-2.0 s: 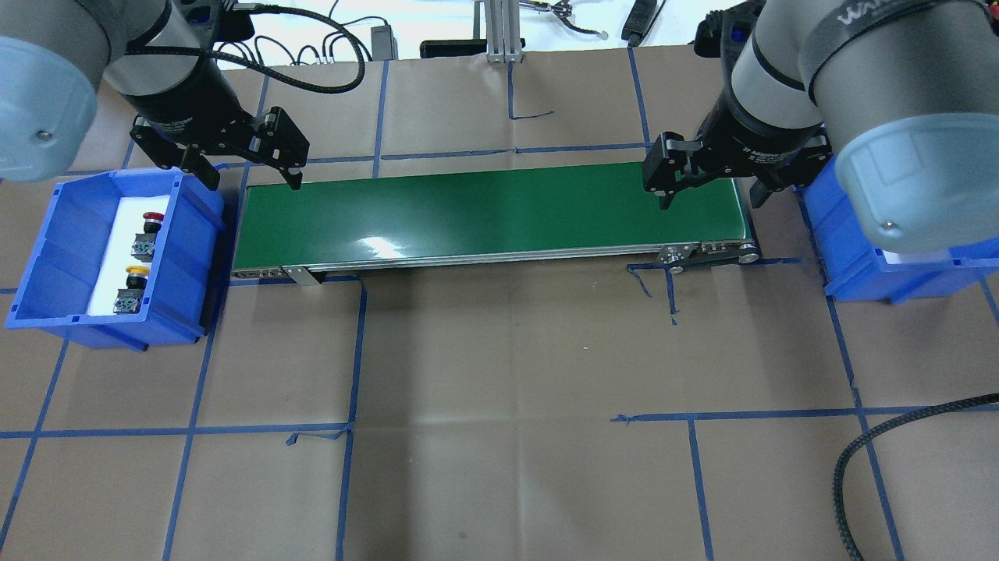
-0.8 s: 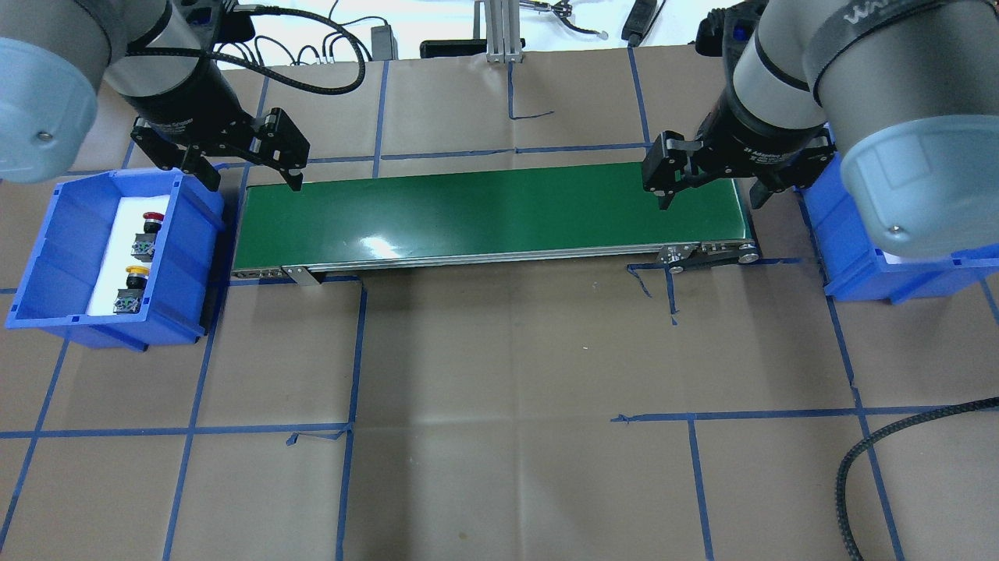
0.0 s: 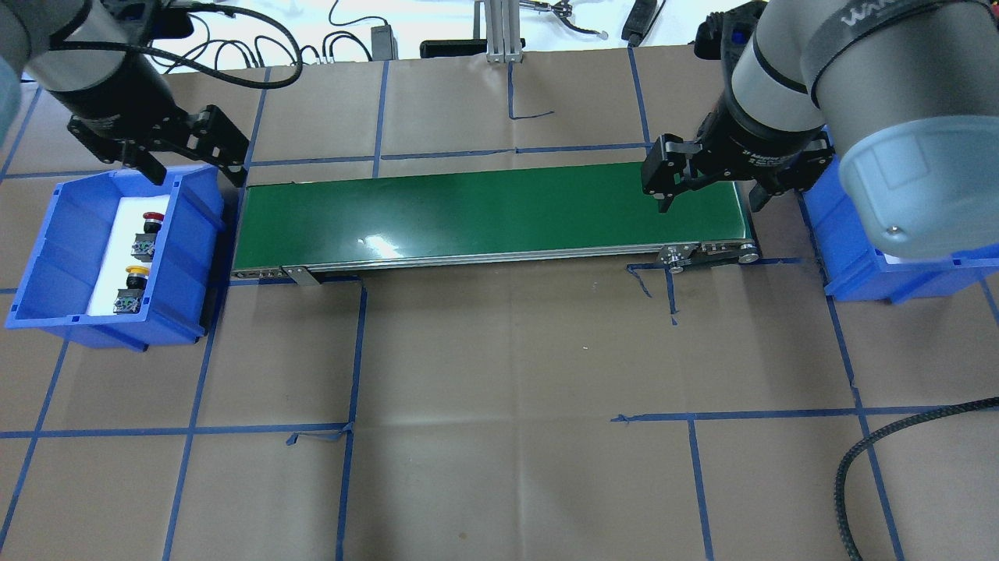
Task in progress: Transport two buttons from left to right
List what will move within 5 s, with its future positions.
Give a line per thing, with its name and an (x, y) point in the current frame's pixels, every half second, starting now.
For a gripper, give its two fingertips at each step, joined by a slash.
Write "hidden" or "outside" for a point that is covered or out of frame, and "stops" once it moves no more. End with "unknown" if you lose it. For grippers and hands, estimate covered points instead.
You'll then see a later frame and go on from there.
yellow-capped push button: (131, 290) (131, 290) (131, 290) (131, 290) (131, 290) (131, 290) (131, 290) (131, 290) (126, 283) (91, 253) (63, 221)
robot's left gripper: (117, 178)/(191, 179) outside/(32, 212) outside/(36, 225) (28, 258)/(88, 254) (71, 281)/(127, 278) (93, 296)/(148, 293) (103, 302)/(154, 300) (115, 302)/(147, 301) (110, 292)/(134, 291) (65, 257)/(90, 256) (31, 232)/(58, 231)

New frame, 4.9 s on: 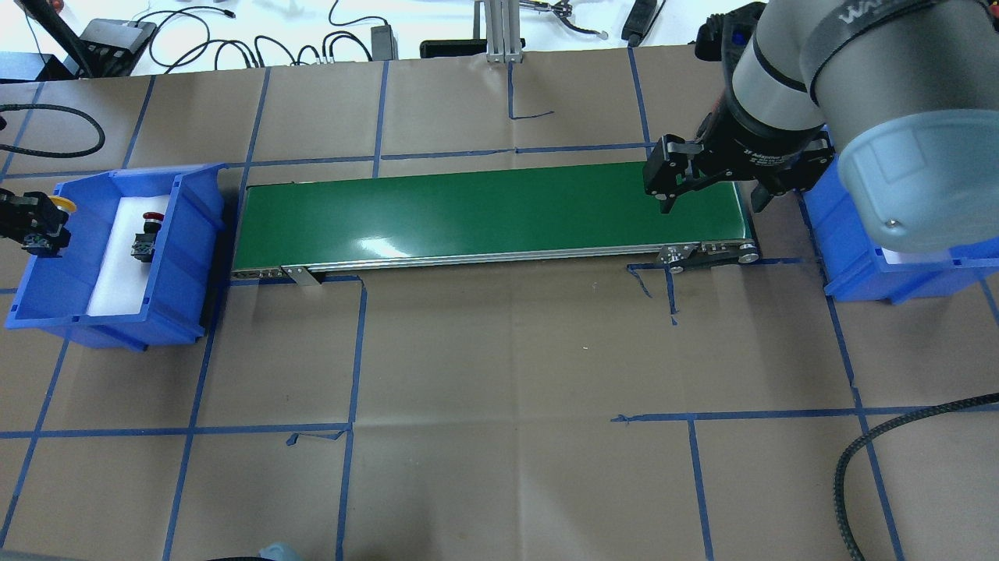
yellow-capped push button: (52, 226) (132, 191) (196, 196) (257, 206) (316, 215) (328, 220) (343, 218) (358, 215) (373, 213) (387, 212) (400, 211)
robot's left gripper: (30, 236)/(57, 234) (105, 203)/(133, 202) (221, 195)/(248, 193) (290, 212)/(315, 211) (306, 225)/(329, 224) (292, 216)/(336, 213) (254, 184)/(315, 180) (205, 158)/(272, 152) (103, 156)/(168, 154) (30, 165)/(91, 163) (54, 172)/(111, 170)

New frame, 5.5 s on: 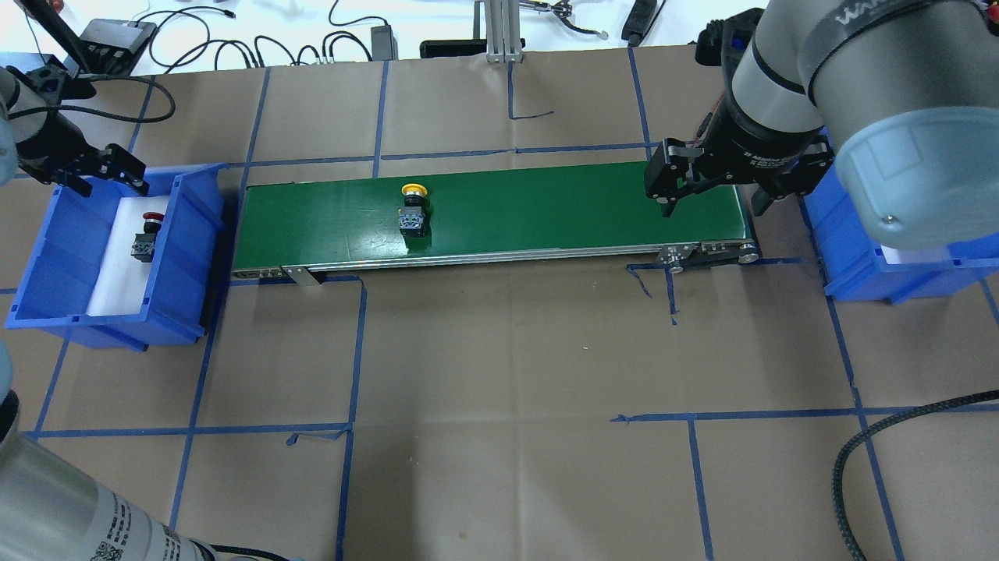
yellow-capped push button: (412, 210) (427, 210) (442, 209) (455, 208) (468, 206) (481, 206) (494, 204) (504, 204) (519, 203) (532, 203) (539, 203)
red-capped push button: (147, 237) (147, 237) (147, 237) (147, 237) (126, 221) (82, 188) (79, 176) (128, 170) (235, 178) (273, 202) (283, 215)
robot's left gripper: (92, 195)/(145, 195) (118, 221)/(168, 220) (121, 227)/(169, 226) (137, 232)/(160, 231) (120, 219)/(142, 219) (65, 181)/(89, 180) (63, 169)/(87, 167) (135, 161)/(161, 157) (228, 168)/(254, 164) (259, 197)/(282, 194) (271, 214)/(294, 210)
robot's right gripper: (668, 208)/(751, 208) (668, 207)/(751, 207) (668, 207)/(751, 207) (658, 205)/(737, 205) (647, 184)/(722, 185) (645, 166)/(717, 167) (636, 161)/(703, 163) (618, 160)/(679, 164) (611, 163)/(670, 168) (621, 164)/(680, 170) (625, 166)/(684, 172)

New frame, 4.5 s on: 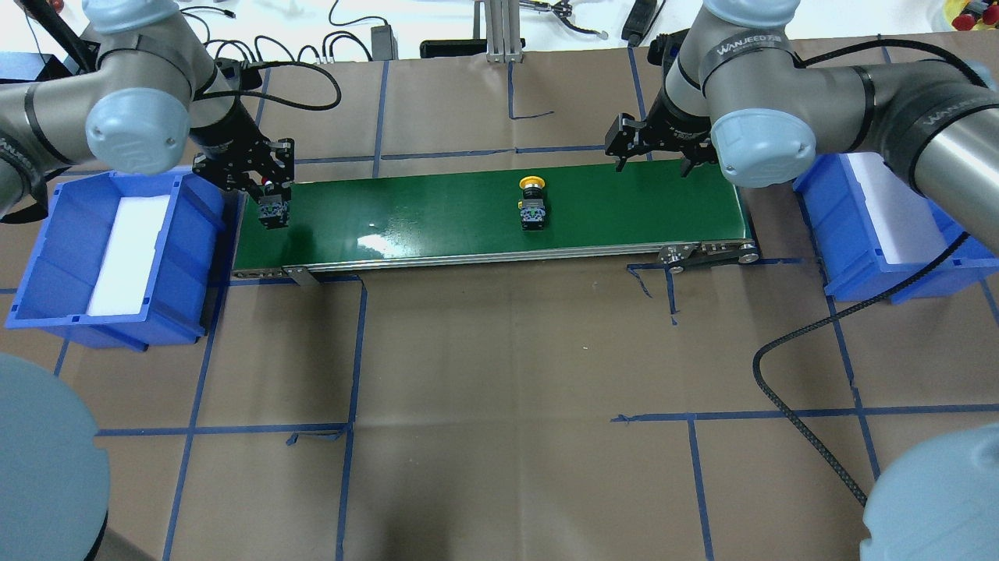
yellow-capped push button: (532, 203) (539, 203) (553, 201) (570, 200) (584, 199) (601, 198) (615, 197) (637, 190) (668, 176) (775, 128) (921, 120)
red-capped push button: (273, 203) (283, 215) (293, 219) (307, 220) (322, 220) (338, 218) (352, 217) (365, 216) (379, 215) (394, 215) (409, 213)
robot's left gripper: (259, 198)/(283, 194) (272, 214)/(294, 211) (252, 205)/(300, 197) (224, 184)/(286, 174) (218, 187)/(289, 178) (220, 208)/(294, 200) stops
robot's right gripper: (621, 164)/(680, 170) (625, 166)/(684, 172) (628, 169)/(687, 175) (627, 170)/(685, 177) (617, 164)/(674, 172) (595, 171)/(649, 181) (594, 194)/(648, 204) (604, 199)/(652, 205) (649, 183)/(676, 183) (754, 122)/(785, 119) (907, 124)/(939, 117)

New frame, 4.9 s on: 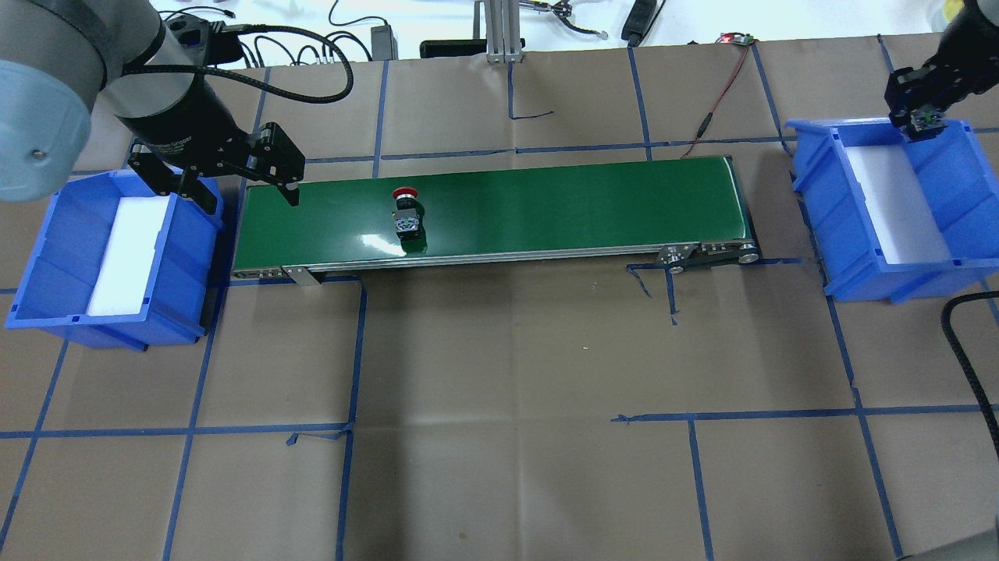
yellow-capped push button: (922, 114) (912, 157) (902, 201) (895, 226) stops
red-capped push button: (407, 214) (421, 212) (435, 211) (448, 210) (460, 210) (473, 209) (488, 208) (504, 207) (518, 206) (531, 206) (545, 204)
robot's right gripper: (896, 119)/(928, 112) (922, 174)/(952, 167) (891, 222)/(917, 217) (879, 237)/(904, 232) (872, 237)/(914, 230) (889, 211)/(949, 200) (939, 139)/outside (860, 94)/(936, 90) (759, 95)/(836, 87) (732, 105)/(811, 101) (720, 140)/(797, 139)

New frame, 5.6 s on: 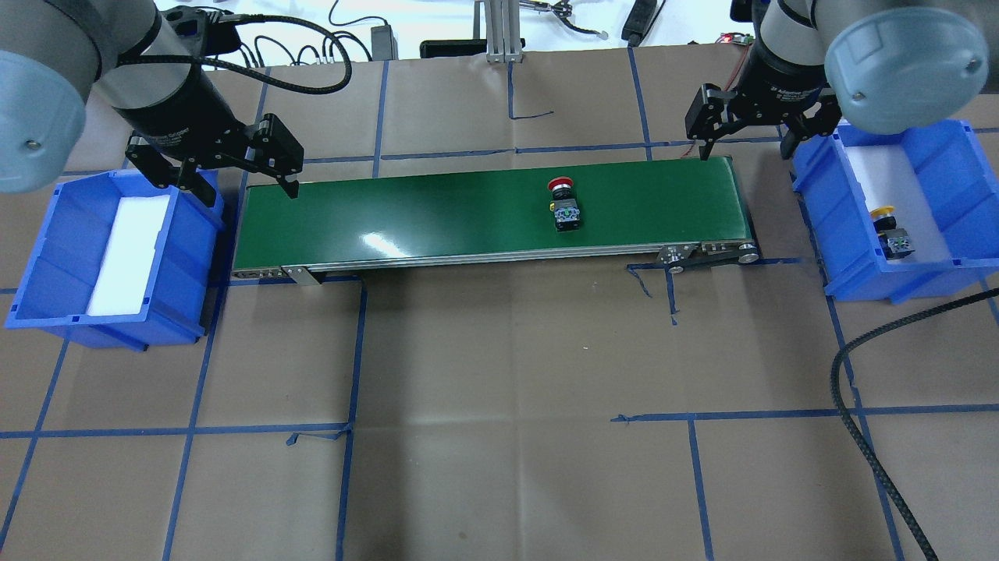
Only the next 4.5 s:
red-capped push button: (564, 203) (577, 202) (591, 201) (604, 201) (614, 200) (628, 199) (642, 198) (656, 197) (674, 181) (701, 156)
robot's right gripper: (707, 153)/(782, 153) (706, 153)/(780, 153) (702, 163)/(774, 163) (678, 180)/(742, 183) (646, 182)/(704, 188) (633, 188)/(689, 193) (630, 198)/(685, 202) (640, 205)/(691, 208) (660, 197)/(685, 198) (714, 147)/(742, 147)

